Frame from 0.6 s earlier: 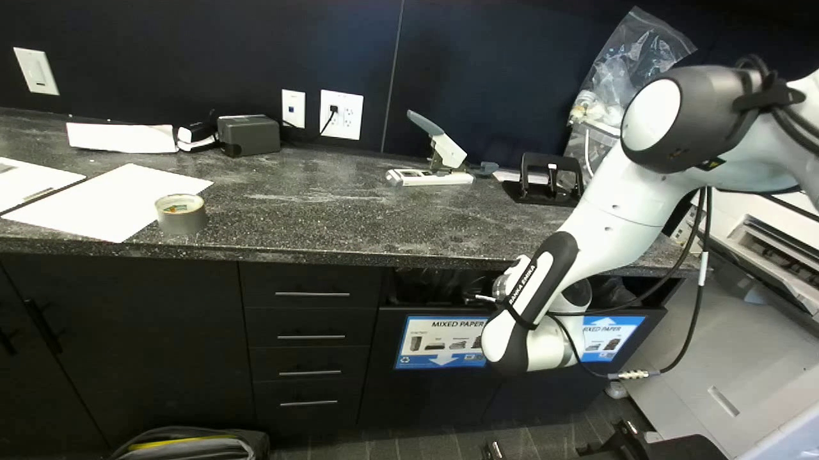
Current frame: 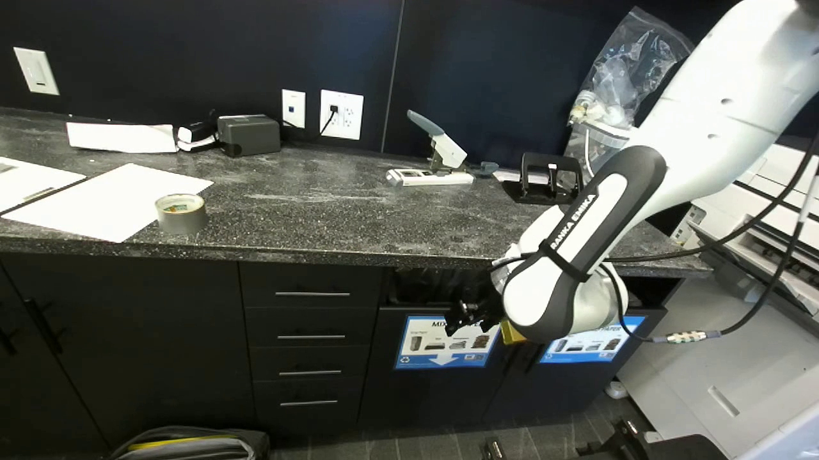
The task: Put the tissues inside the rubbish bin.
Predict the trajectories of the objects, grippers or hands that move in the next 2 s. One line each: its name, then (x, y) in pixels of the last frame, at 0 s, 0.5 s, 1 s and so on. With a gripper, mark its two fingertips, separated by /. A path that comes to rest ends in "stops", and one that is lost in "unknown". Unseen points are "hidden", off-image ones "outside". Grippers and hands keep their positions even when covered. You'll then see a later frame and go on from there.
gripper: (480, 328)/(448, 332) (463, 345)/(424, 346) (454, 301)/(413, 295) (492, 229)/(450, 227) (567, 152)/(519, 154)

